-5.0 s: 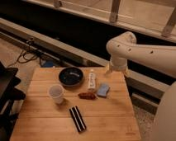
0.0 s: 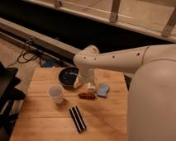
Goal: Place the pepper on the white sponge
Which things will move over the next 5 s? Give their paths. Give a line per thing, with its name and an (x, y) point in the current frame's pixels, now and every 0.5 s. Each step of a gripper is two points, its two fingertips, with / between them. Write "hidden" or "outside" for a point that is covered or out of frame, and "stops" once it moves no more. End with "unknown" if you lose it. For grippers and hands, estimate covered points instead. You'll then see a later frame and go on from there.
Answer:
robot's right gripper: (77, 87)/(97, 87) (77, 88)/(96, 87) (77, 91)/(96, 88) (77, 94)/(95, 90) (77, 94)/(95, 90) (77, 94)/(94, 88) (76, 97)/(91, 90) (76, 97)/(92, 89) (77, 98)/(92, 91) (78, 100)/(94, 94) (79, 100)/(93, 95)

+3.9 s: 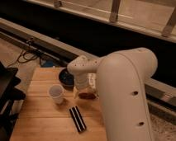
dark red pepper: (87, 96) (87, 96) (87, 96) (88, 94) (90, 92) (91, 89) (93, 87) (94, 85) (96, 83) (98, 80) (98, 79)
robot's right gripper: (76, 98)/(92, 90) (78, 100)/(94, 94) (78, 100)/(93, 94) (82, 99)/(91, 95) (85, 95)/(89, 93) (89, 90)/(94, 88) (93, 86)/(98, 84) (99, 85)/(104, 84) (100, 84)/(102, 83) stops

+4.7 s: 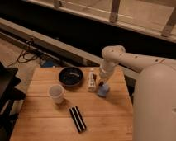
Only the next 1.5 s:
dark red pepper: (98, 80) (99, 80) (103, 84) (104, 86)
robot's right gripper: (101, 83)/(102, 83) (102, 83)/(103, 83) (102, 87)/(108, 88) (99, 89)/(114, 90)

